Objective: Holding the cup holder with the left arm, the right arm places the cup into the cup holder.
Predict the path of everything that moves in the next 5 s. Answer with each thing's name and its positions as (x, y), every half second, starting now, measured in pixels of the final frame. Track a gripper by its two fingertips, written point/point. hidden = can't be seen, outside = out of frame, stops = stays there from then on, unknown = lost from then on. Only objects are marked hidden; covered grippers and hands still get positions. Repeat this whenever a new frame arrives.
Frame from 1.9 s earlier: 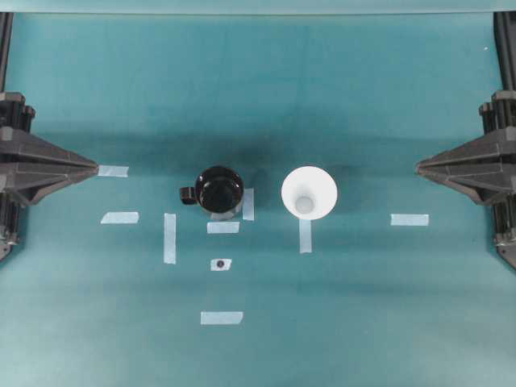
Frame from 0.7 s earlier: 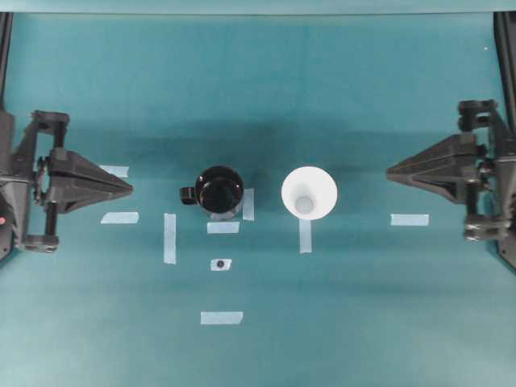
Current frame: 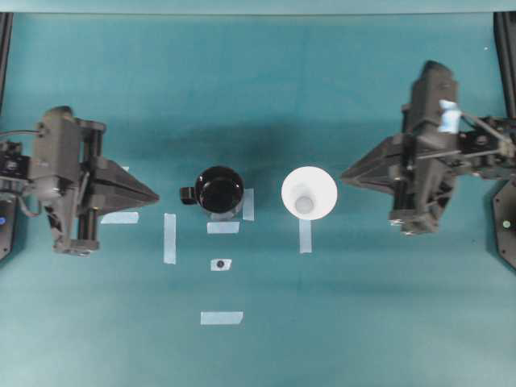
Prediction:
left gripper: (159, 196)/(159, 200) (164, 193)/(164, 197) (170, 191)/(170, 194) (174, 189)/(174, 192) (173, 191)/(173, 194) (173, 186)/(173, 198) (174, 173)/(174, 212) (182, 176)/(182, 216) (194, 177)/(195, 218) stops
right gripper: (340, 176)/(340, 179) (336, 174)/(336, 177) (331, 172)/(331, 176) (327, 170)/(327, 174) (326, 167)/(326, 171) (330, 157)/(321, 180) (331, 155)/(315, 189) (329, 154)/(312, 189) (322, 156)/(305, 190) stops

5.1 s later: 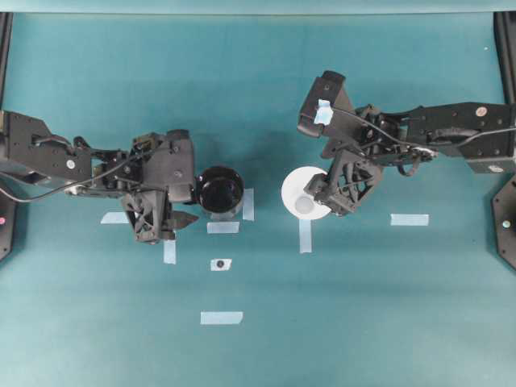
black cup holder with handle: (218, 193) (218, 193) (218, 193) (218, 193) (218, 193) (219, 192) (221, 190) (228, 187) (240, 182) (248, 182) (253, 183)
white paper cup: (309, 193) (309, 193) (309, 193) (309, 193) (309, 193) (311, 192) (311, 191) (318, 187) (330, 181) (339, 178) (343, 166)
left gripper: (197, 178)/(198, 218) (197, 178)/(199, 218) (197, 178)/(199, 218) (197, 180)/(199, 216) (198, 190)/(199, 206) (199, 194)/(199, 201) (201, 193)/(201, 200) (207, 188)/(207, 196) (218, 183)/(218, 192) (226, 183)/(226, 192) (231, 184)/(231, 193)
right gripper: (321, 156)/(304, 189) (321, 157)/(304, 190) (322, 159)/(305, 192) (320, 161)/(306, 191) (314, 171)/(309, 184) (310, 174)/(308, 178) (311, 174)/(308, 178) (317, 170)/(315, 174) (328, 163)/(325, 167) (336, 159)/(333, 163) (338, 147)/(336, 151)

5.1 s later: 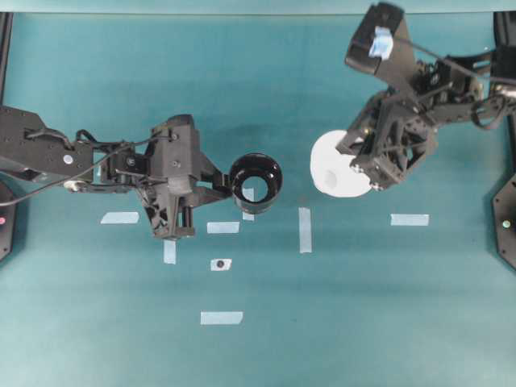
black cup holder with handle: (254, 183) (261, 183) (268, 182) (274, 182) (274, 182) (275, 186) (275, 188) (275, 189) (277, 190) (281, 191) (284, 193)
white paper cup: (343, 164) (329, 156) (315, 148) (301, 145) (284, 161) (278, 172) (279, 176) (283, 179) (287, 179) (296, 180) (298, 183)
left gripper: (231, 185)/(231, 193) (239, 184)/(239, 193) (246, 183)/(246, 192) (252, 183)/(252, 192) (252, 183)/(252, 192) (254, 187)/(254, 195) (255, 188)/(255, 196) (256, 188)/(256, 197) (258, 187)/(258, 197) stops
right gripper: (339, 144)/(336, 148) (325, 136)/(322, 140) (311, 128)/(309, 132) (297, 125)/(295, 129) (282, 142)/(280, 146) (278, 152)/(276, 156) (280, 157)/(277, 161) (282, 159)/(279, 163) (285, 156)/(280, 164) (292, 144)/(275, 168) (297, 133)/(278, 163)

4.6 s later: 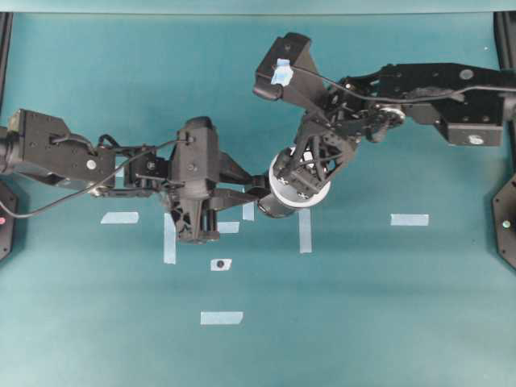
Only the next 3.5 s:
black cup holder with handle: (282, 191) (284, 193) (285, 195) (279, 197) (271, 199) (266, 199) stops
white paper cup: (298, 180) (298, 183) (299, 187) (290, 188) (275, 190) (268, 192) stops
left gripper: (260, 185)/(260, 196) (261, 188)/(261, 198) (262, 190)/(262, 201) (258, 195)/(258, 205) (250, 198)/(250, 208) (246, 190)/(249, 217) (244, 181)/(248, 222) (240, 180)/(243, 220)
right gripper: (293, 142)/(274, 168) (298, 132)/(279, 162) (302, 122)/(283, 156) (304, 122)/(285, 156) (307, 124)/(287, 157) (309, 127)/(290, 159) stops

